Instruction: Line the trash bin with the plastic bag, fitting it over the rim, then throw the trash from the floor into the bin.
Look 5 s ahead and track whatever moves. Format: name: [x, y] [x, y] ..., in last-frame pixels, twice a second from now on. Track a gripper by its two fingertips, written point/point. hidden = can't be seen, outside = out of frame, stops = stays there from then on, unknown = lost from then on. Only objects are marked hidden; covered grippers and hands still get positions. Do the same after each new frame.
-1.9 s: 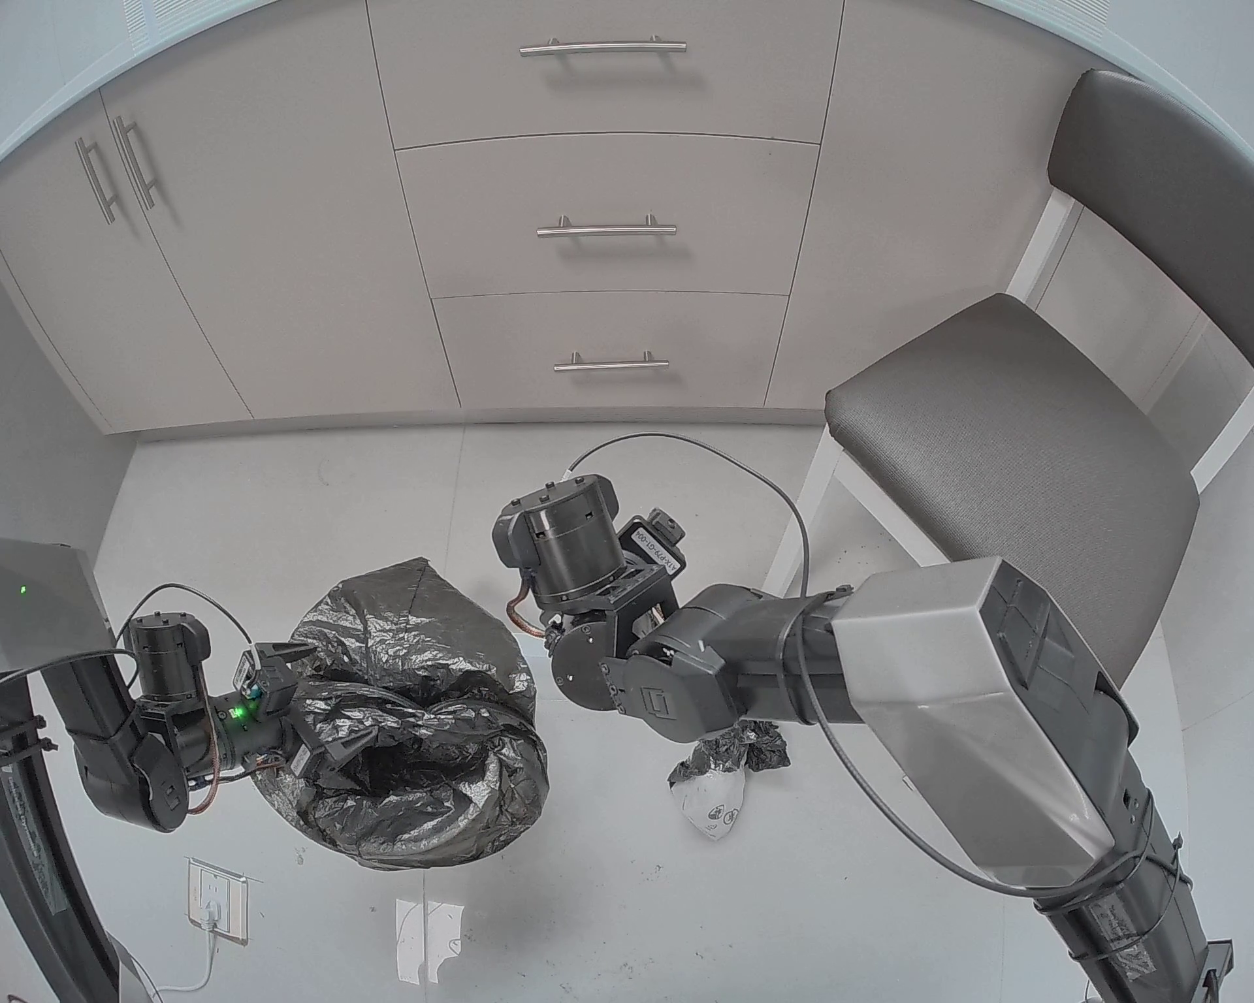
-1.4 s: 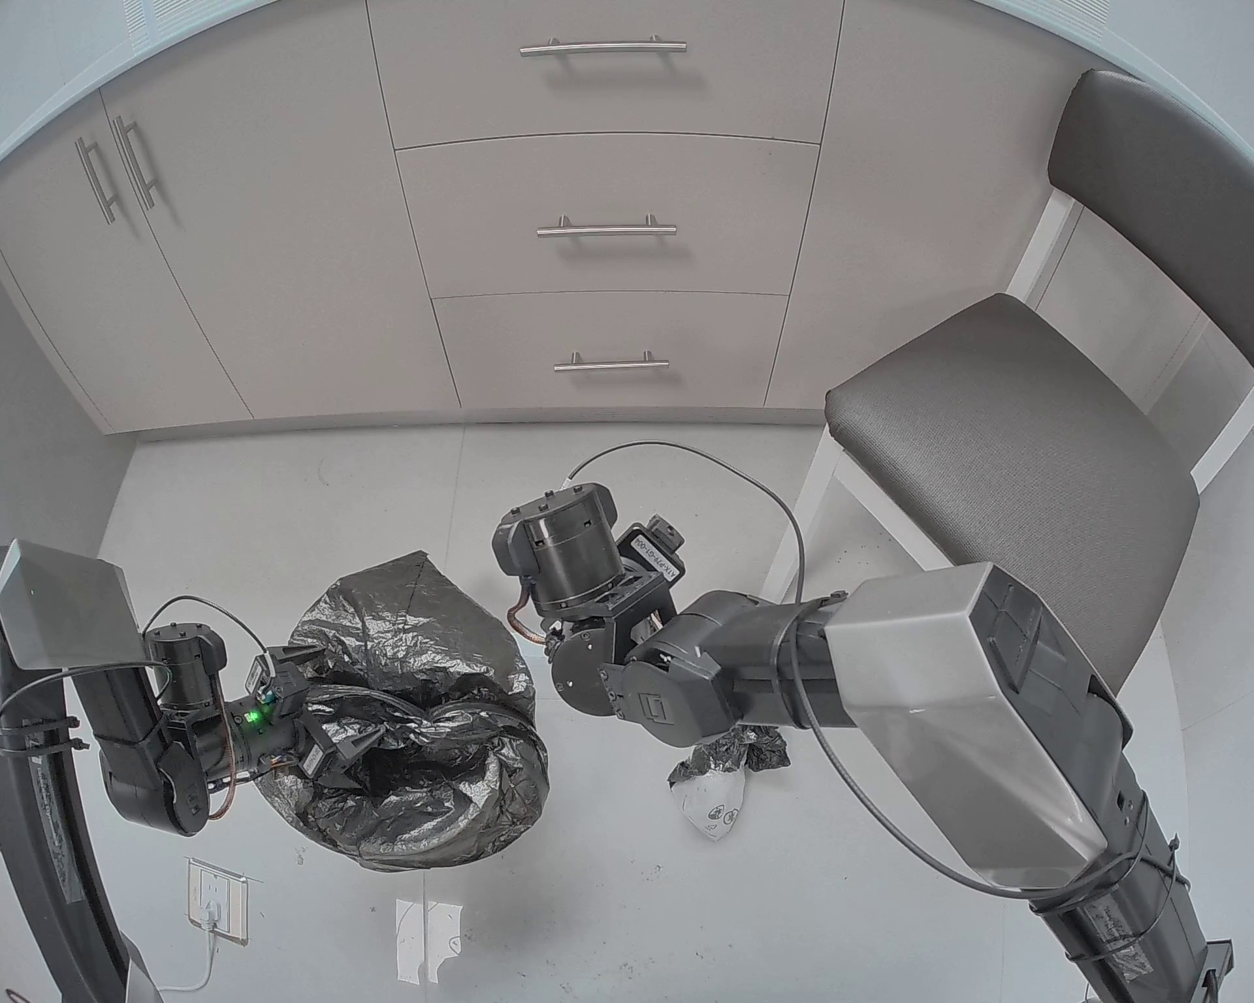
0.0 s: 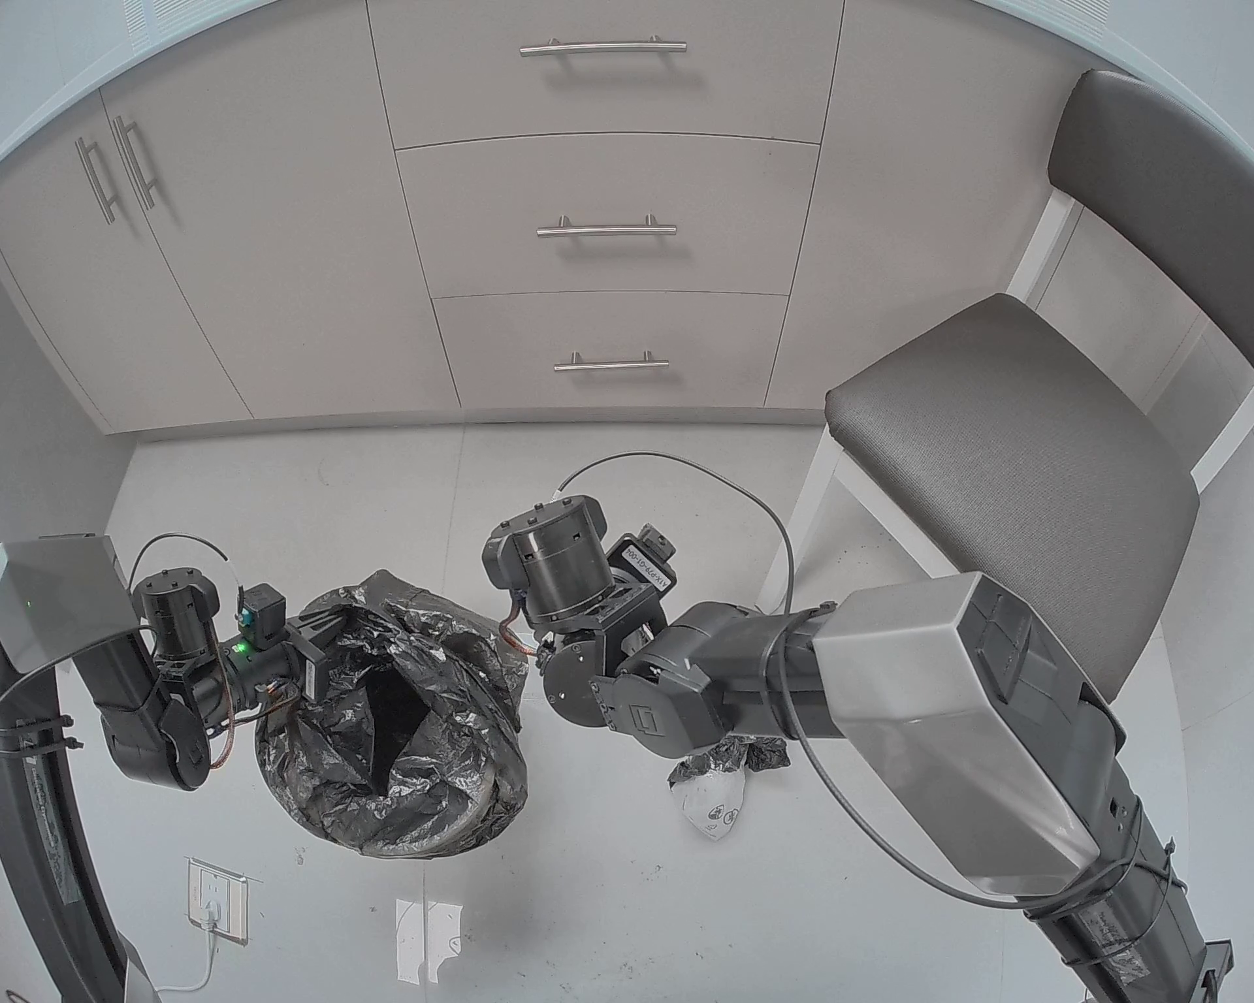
black plastic trash bag: [396, 717] [394, 719] [394, 717] [394, 713] [395, 714] [395, 717] [394, 720] [402, 724] [409, 727] [414, 731] [425, 742]
round trash bin: [398, 742] [396, 741] [396, 737] [396, 735] [399, 736] [402, 738] [402, 740] [408, 743] [412, 744] [417, 748] [426, 757]
robot's left gripper: [340, 613]/[343, 615] [344, 611]/[347, 613] [343, 593]/[346, 594] [345, 581]/[348, 583] [349, 589]/[351, 590] [351, 602]/[354, 604] [343, 622]/[346, 623] [321, 605]/[363, 620] [303, 596]/[370, 621] [315, 606]/[382, 632] [346, 616]/[413, 644]
robot's right gripper: [571, 599]/[645, 524] [571, 603]/[645, 527] [572, 603]/[645, 528] [571, 605]/[644, 530] [570, 604]/[644, 530] [571, 609]/[643, 535] [572, 613]/[644, 538] [572, 615]/[644, 540] [571, 614]/[642, 539] [515, 663]/[582, 584] [461, 746]/[515, 663]

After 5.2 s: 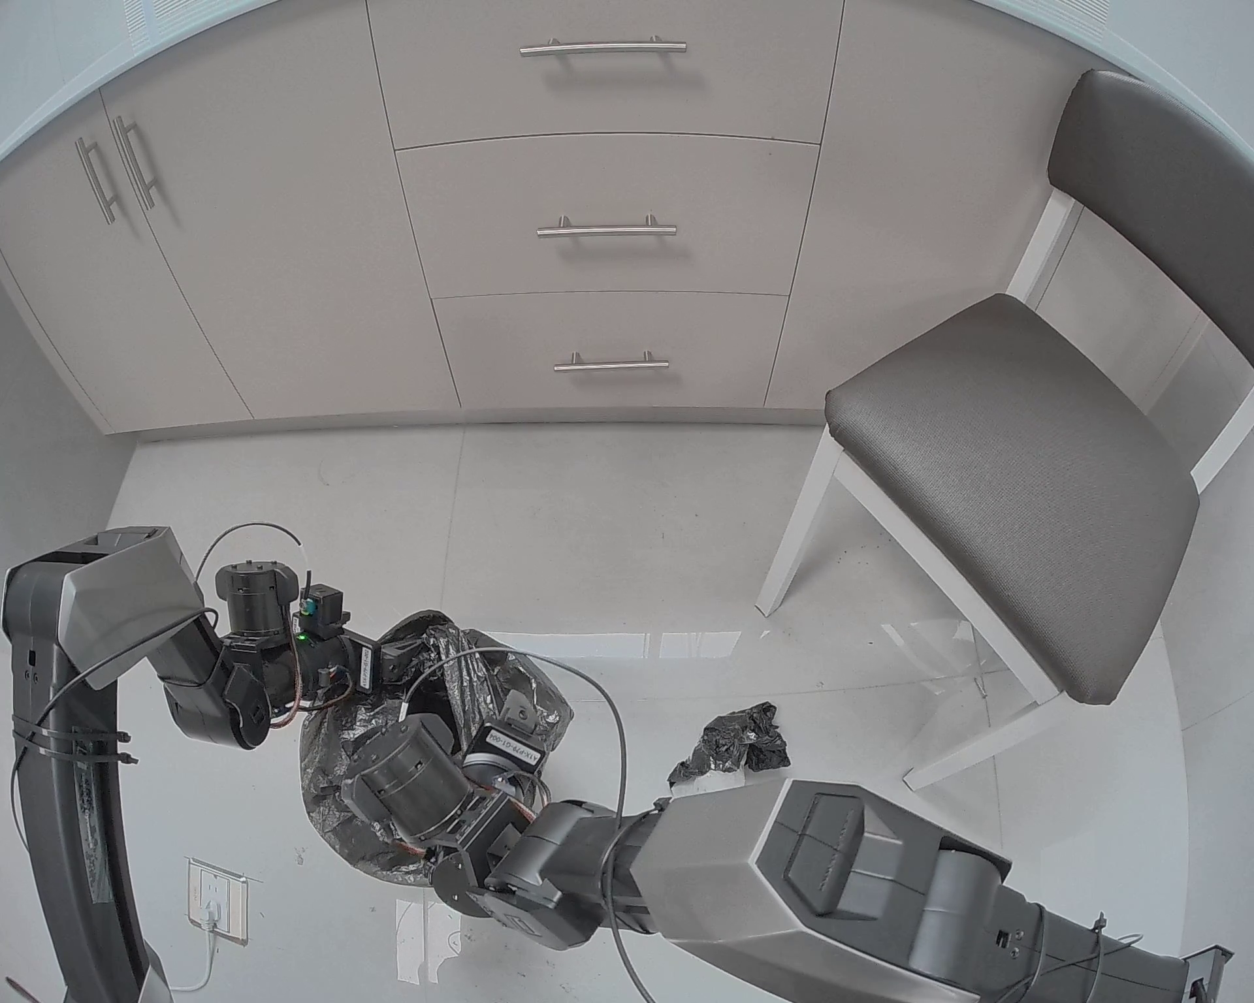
black plastic trash bag: [429, 746] [430, 755] [448, 768] [457, 774] [457, 776] [459, 779] [463, 783] [469, 789] [482, 795] stops
round trash bin: [429, 760] [431, 767] [449, 781] [459, 788] [458, 789] [461, 789] [465, 791] [471, 795] [484, 799] stops
robot's left gripper: [349, 619]/[417, 646] [352, 627]/[420, 656] [354, 633]/[422, 663] [355, 636]/[423, 666] [352, 634]/[421, 664] [352, 637]/[421, 667] [352, 643]/[421, 674] [352, 646]/[420, 676] [345, 640]/[413, 670] [340, 627]/[409, 657] [365, 646]/[437, 680]
robot's right gripper: [461, 771]/[510, 690] [479, 786]/[525, 707] [518, 728]/[572, 650] [512, 717]/[569, 638] [524, 696]/[585, 620] [544, 673]/[608, 598] [579, 676]/[642, 606] [604, 700]/[664, 634] [611, 702]/[670, 637] [554, 690]/[619, 620] [518, 715]/[579, 641]

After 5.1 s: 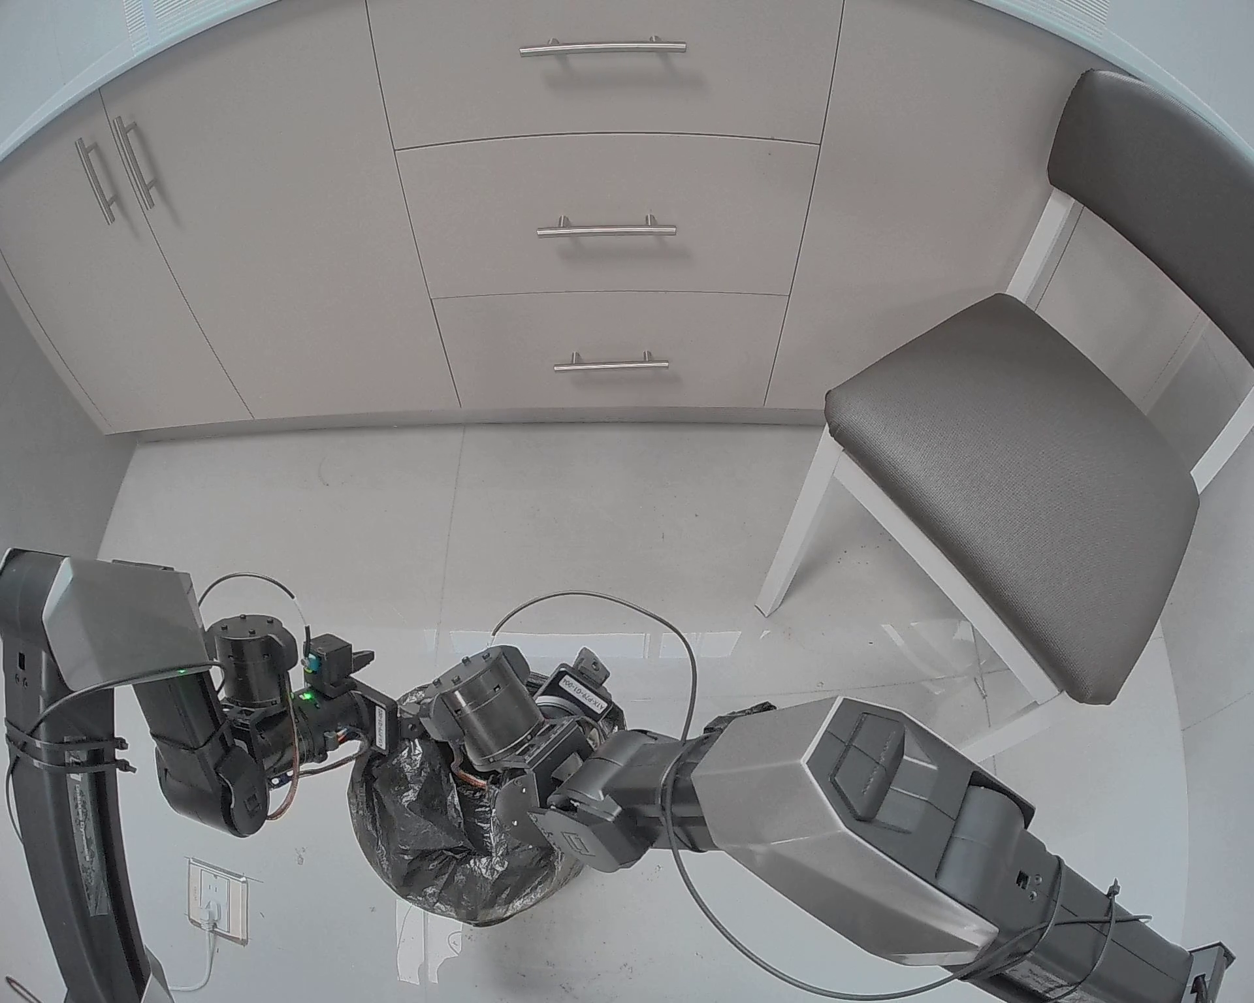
robot's left gripper: [373, 657]/[445, 693] [384, 690]/[453, 736] [354, 683]/[422, 733] [357, 677]/[430, 714] [367, 696]/[441, 744] [419, 771]/[491, 817] [436, 799]/[507, 844] [445, 787]/[515, 827] [430, 675]/[509, 699] [383, 541]/[475, 550] [267, 457]/[361, 447]
robot's right gripper: [520, 720]/[581, 647] [536, 744]/[592, 673] [556, 750]/[610, 682] [557, 747]/[612, 678] [544, 738]/[601, 669] [543, 696]/[607, 627] [537, 675]/[606, 605] [536, 651]/[610, 582] [562, 623]/[639, 556] [625, 593]/[702, 533] [682, 601]/[753, 546]

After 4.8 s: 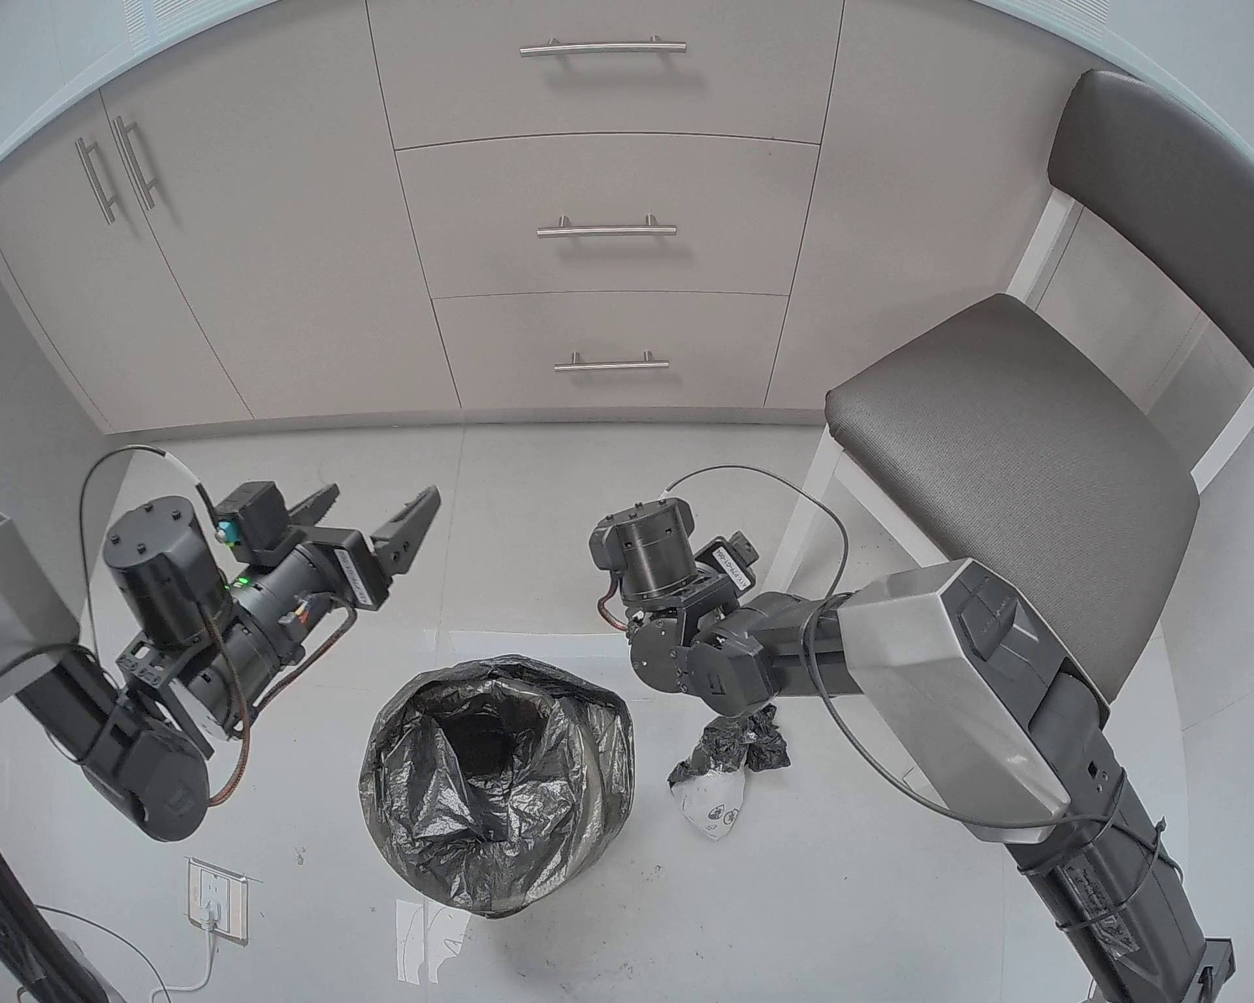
crumpled black wrapper: [735, 742] [735, 742] [735, 742] [735, 742] [735, 742] [735, 742] [735, 742] [735, 742] [735, 742] [735, 734] [724, 707]
robot's left gripper: [335, 492]/[430, 493] [186, 420]/[271, 393] [122, 356]/[187, 311] [121, 358]/[183, 313] [133, 372]/[195, 330] [143, 384]/[206, 344] [145, 388]/[208, 348] [147, 392]/[210, 353] [149, 395]/[212, 355] [149, 394]/[212, 355] [143, 387]/[205, 347]
robot's right gripper: [662, 587]/[737, 531] [717, 622]/[783, 570] [724, 633]/[788, 580] [727, 661]/[787, 604] [731, 691]/[798, 647] [705, 729]/[772, 684] [691, 754]/[756, 707] [696, 779]/[758, 732] [705, 793]/[756, 753] [730, 782]/[734, 779] [717, 748]/[721, 744]

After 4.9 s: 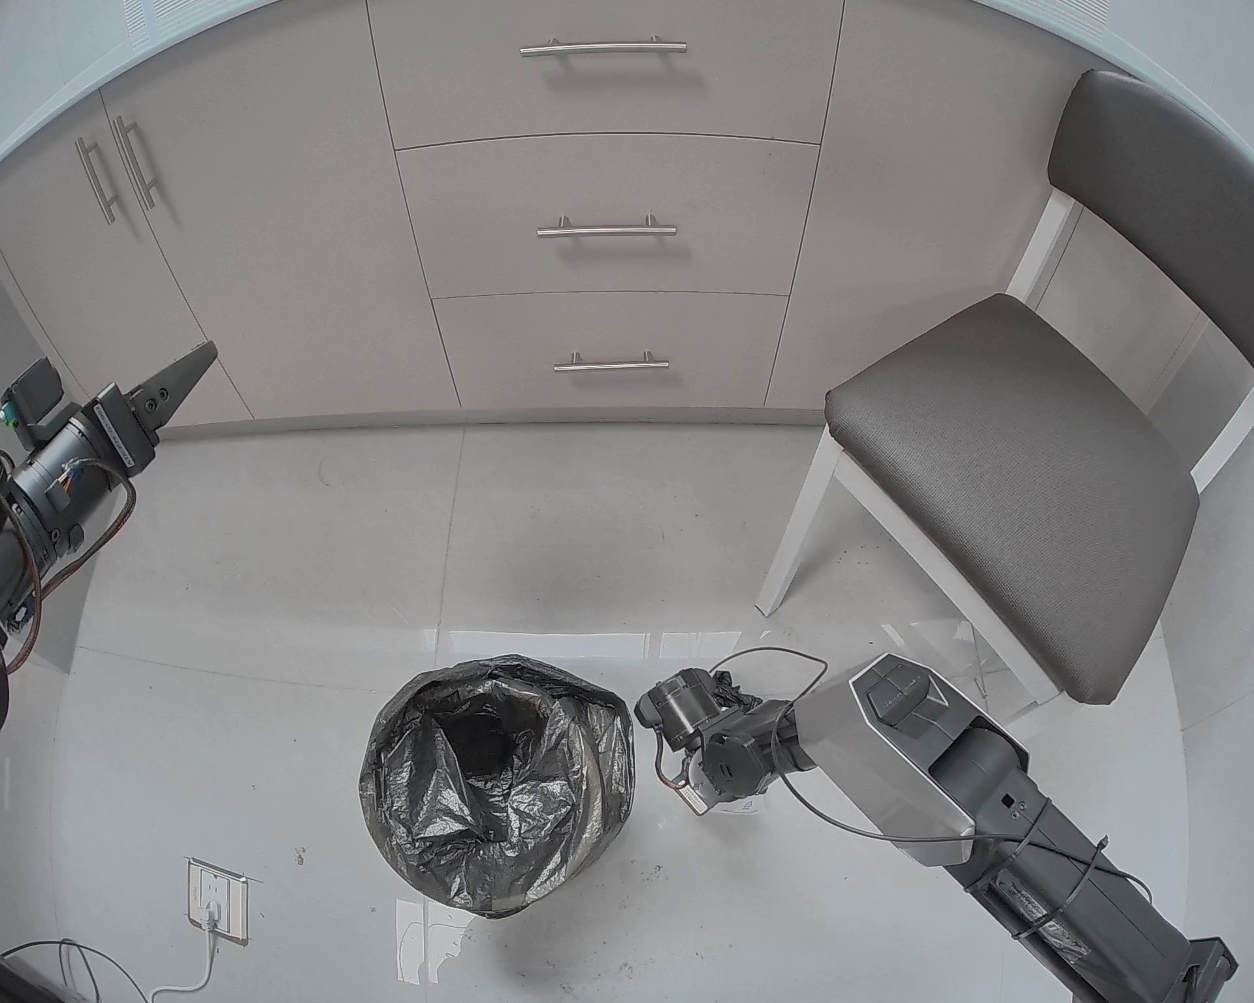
crumpled black wrapper: [729, 717] [703, 666] [674, 614] [634, 608] [591, 615] [541, 641] [496, 672] [473, 685] [460, 683] stops
robot's right gripper: [723, 761]/[726, 757] [698, 700]/[701, 696] [675, 650]/[679, 646] [653, 614]/[657, 609] [581, 660]/[585, 654] [534, 715]/[538, 709] [511, 752]/[515, 746] [496, 774]/[500, 769] [469, 767]/[473, 761] stops

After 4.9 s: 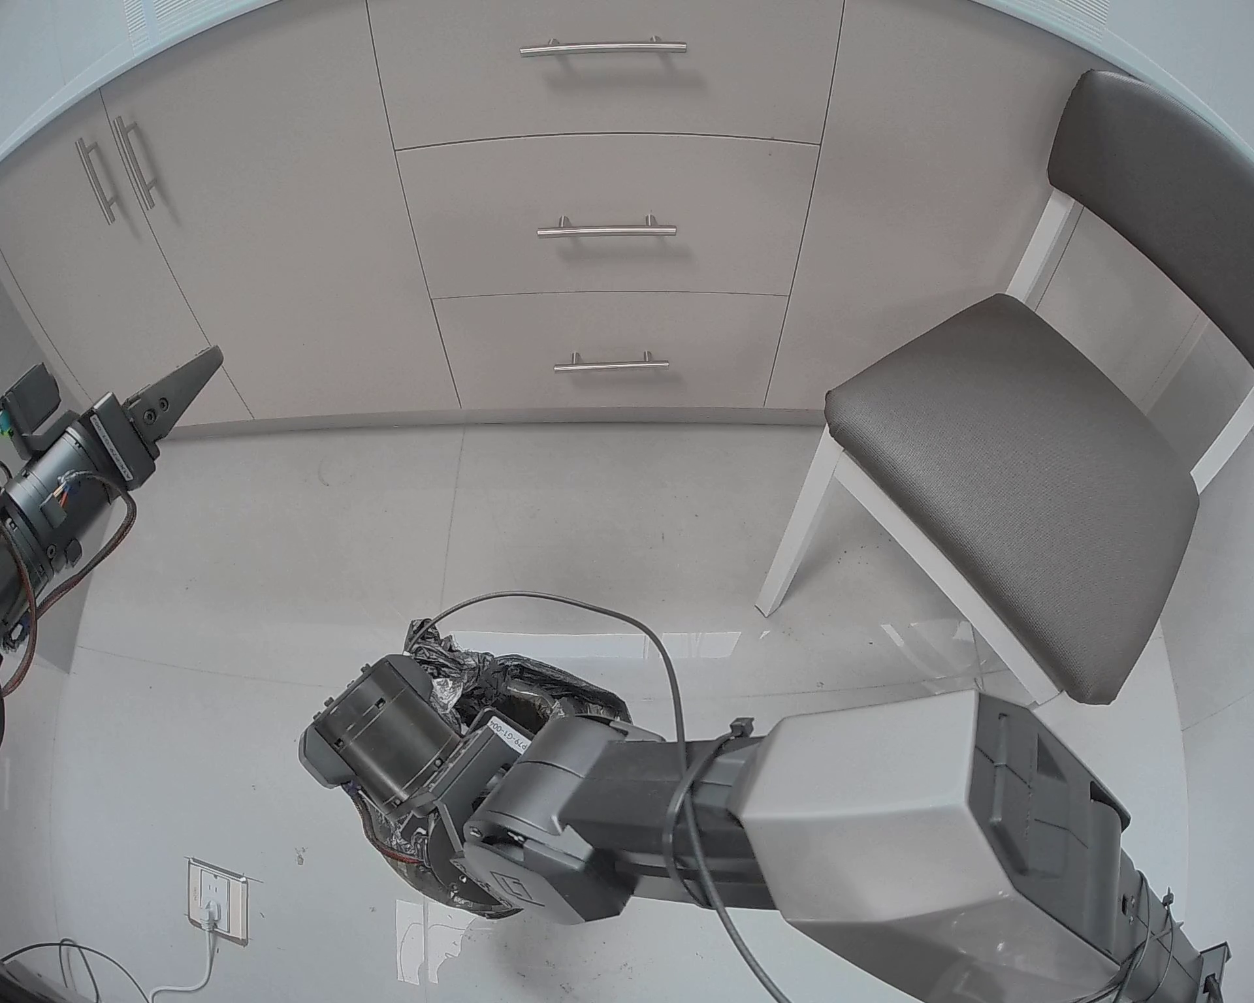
crumpled black wrapper: [451, 678] [451, 696] [451, 715] [451, 733] [452, 735] [456, 739] [471, 747] stops
white printed packet: hidden hidden hidden [500, 795] hidden hidden hidden [524, 807] stops
robot's right gripper: [461, 762]/[465, 756] [419, 791]/[489, 700] [416, 772]/[466, 712] [429, 725]/[432, 722] [448, 743]/[451, 740] [479, 776]/[481, 773] [503, 802]/[505, 800] [513, 812]/[515, 809] [466, 801]/[469, 798] [454, 815]/[456, 812] [488, 807]/[490, 803]

